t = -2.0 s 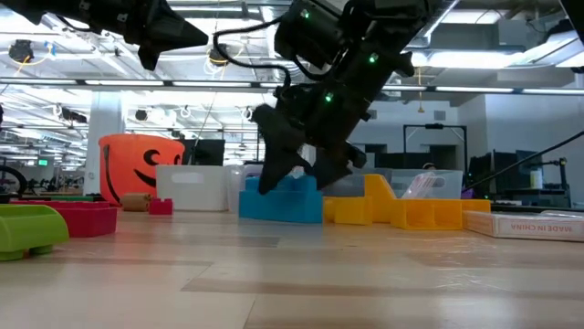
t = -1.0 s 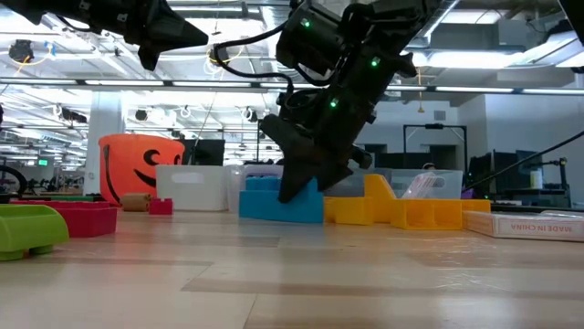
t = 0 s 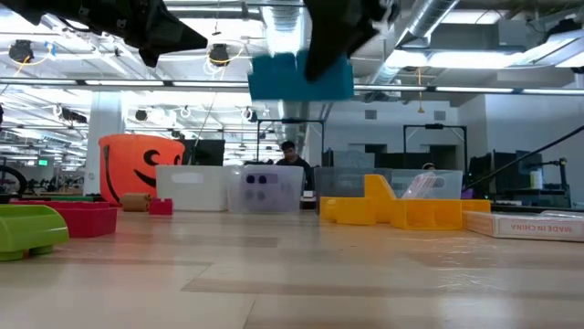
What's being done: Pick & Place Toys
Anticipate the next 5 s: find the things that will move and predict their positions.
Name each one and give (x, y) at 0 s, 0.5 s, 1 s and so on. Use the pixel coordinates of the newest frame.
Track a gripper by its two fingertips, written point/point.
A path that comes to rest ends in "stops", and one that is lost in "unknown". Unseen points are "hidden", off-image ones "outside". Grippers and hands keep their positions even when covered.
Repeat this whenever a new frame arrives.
large blue toy block: (300, 77) (288, 59) (276, 41) (265, 29) (265, 29) (265, 30) (265, 32) (264, 33) (262, 35) stops
robot's left gripper: (207, 43)/(207, 43) (195, 39)/(194, 37) (224, 60)/(211, 48) (230, 63)/(224, 56) (230, 56)/(220, 47) (230, 56)/(220, 48) (230, 56)/(220, 47) (233, 22)/(218, 7) (235, 38)/(224, 28) (239, 38)/(228, 27) (241, 40)/(236, 32)
robot's right gripper: (310, 75)/(320, 73) (296, 34)/(304, 32) (281, 31)/(289, 29) (281, 33)/(289, 31) (280, 32)/(289, 31) (281, 33)/(289, 32) (282, 34)/(290, 33) (279, 36)/(288, 36) (276, 35)/(285, 34) (272, 31)/(282, 31) (270, 35)/(284, 33)

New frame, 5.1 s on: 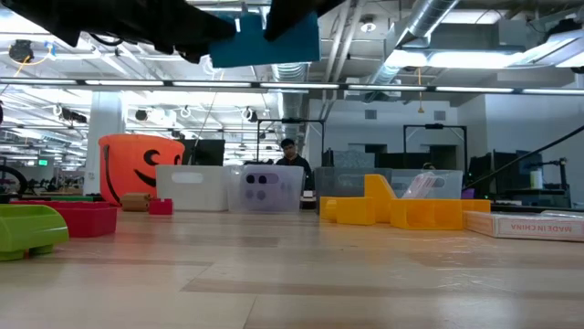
large blue toy block: (263, 39) (247, 104) (203, 122) (177, 158) (187, 186) stops
robot's left gripper: (242, 44)/(238, 37) (227, 91)/(231, 93) (189, 109)/(197, 115) (167, 137)/(180, 143) (176, 146)/(193, 149) (200, 154)/(203, 146) (191, 138)/(178, 124) (223, 68)/(206, 45) (229, 54)/(213, 32) (227, 59)/(211, 38) (227, 59)/(211, 37)
robot's right gripper: (268, 35)/(284, 33) (275, 15)/(295, 9) (276, 15)/(296, 9) (275, 18)/(295, 12) (275, 18)/(295, 12) (275, 19)/(296, 13) (281, 30)/(296, 26) (364, 33)/(377, 18) (335, 152)/(334, 152) (359, 195)/(356, 195) (350, 191)/(351, 189)

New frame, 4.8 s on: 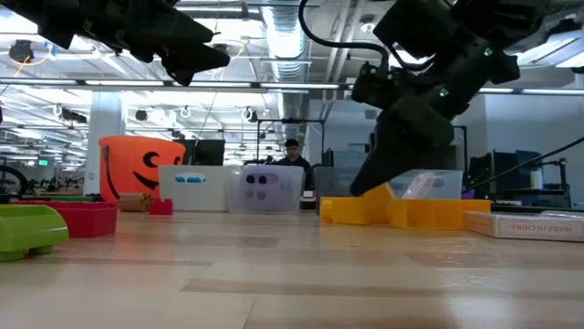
robot's right gripper: (353, 193)/(352, 192) (344, 190)/(351, 190) (351, 198)/(358, 200) (352, 197)/(359, 200) (348, 194)/(361, 201) (347, 188)/(362, 193) (308, 195)/(324, 194) (311, 178)/(331, 172) (333, 202)/(357, 199) (332, 217)/(354, 215) (337, 215)/(349, 213)

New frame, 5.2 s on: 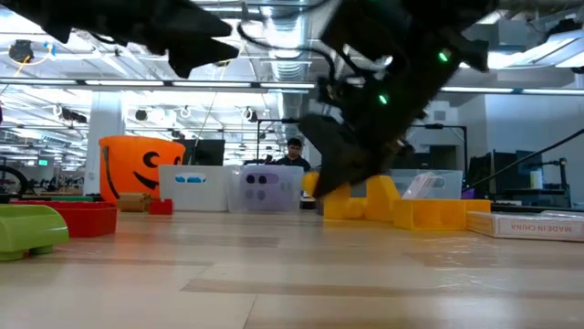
small yellow toy block: (327, 186) (299, 90) (273, 49) (270, 49) (266, 48) (263, 46) (259, 43) (262, 52) (248, 102) (212, 152) (196, 181)
robot's left gripper: (238, 52)/(234, 32) (233, 79)/(238, 55) (236, 71)/(235, 38) (240, 64)/(235, 23) (253, 61)/(249, 18) (256, 61)/(252, 17) (255, 56)/(252, 24) (254, 52)/(253, 36) (245, 110)/(248, 101) (211, 133)/(218, 133) (207, 135)/(224, 136)
robot's right gripper: (317, 195)/(329, 194) (291, 100)/(302, 97) (266, 61)/(276, 58) (261, 61)/(273, 58) (258, 59)/(269, 57) (253, 55)/(264, 54) (250, 52)/(262, 50) (247, 50)/(263, 49) (246, 44)/(264, 41) stops

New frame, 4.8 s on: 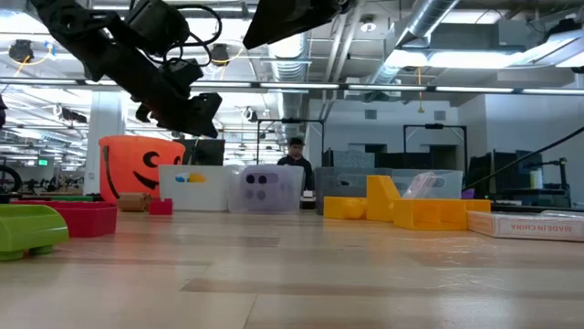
small yellow toy block: (345, 208) (345, 208) (345, 208) (345, 208) (345, 208) (347, 208) (348, 208) (350, 208) (354, 209) (359, 208) (352, 199)
robot's left gripper: (203, 133)/(217, 135) (242, 129)/(247, 113) (262, 134)/(268, 123) (308, 177)/(319, 176) (315, 199)/(329, 201) (323, 198)/(334, 197) (320, 200)/(332, 200) (324, 200)/(334, 199) (340, 220)/(351, 220) (346, 218)/(352, 218) (350, 215)/(350, 215)
robot's right gripper: (248, 45)/(265, 42) (258, 60)/(275, 56) (320, 105)/(333, 97) (389, 96)/(404, 85) (395, 87)/(410, 77) (390, 90)/(406, 80) (389, 91)/(405, 82) (388, 91)/(404, 82) (386, 89)/(402, 79) stops

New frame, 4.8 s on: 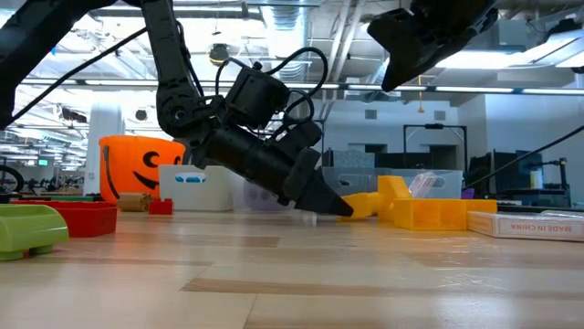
small yellow toy block: (360, 206) (340, 190) (299, 120) (242, 120) hidden hidden hidden hidden hidden hidden hidden
robot's left gripper: (350, 215)/(350, 215) (332, 211)/(332, 211) (304, 105)/(304, 105) (229, 118)/(229, 118) (203, 152)/(203, 152) (211, 149)/(218, 151) (242, 140)/(248, 132) (265, 94)/(261, 85) (282, 135)/(281, 128) (280, 132)/(281, 121) (280, 133)/(280, 122)
robot's right gripper: (384, 88)/(401, 79) (381, 87)/(399, 79) (376, 84)/(394, 77) (364, 85)/(382, 78) (356, 89)/(373, 82) (355, 90)/(373, 83) (355, 89)/(372, 81) (356, 89)/(372, 81) (374, 107)/(394, 98) (398, 146)/(430, 124) (401, 62)/(427, 56)

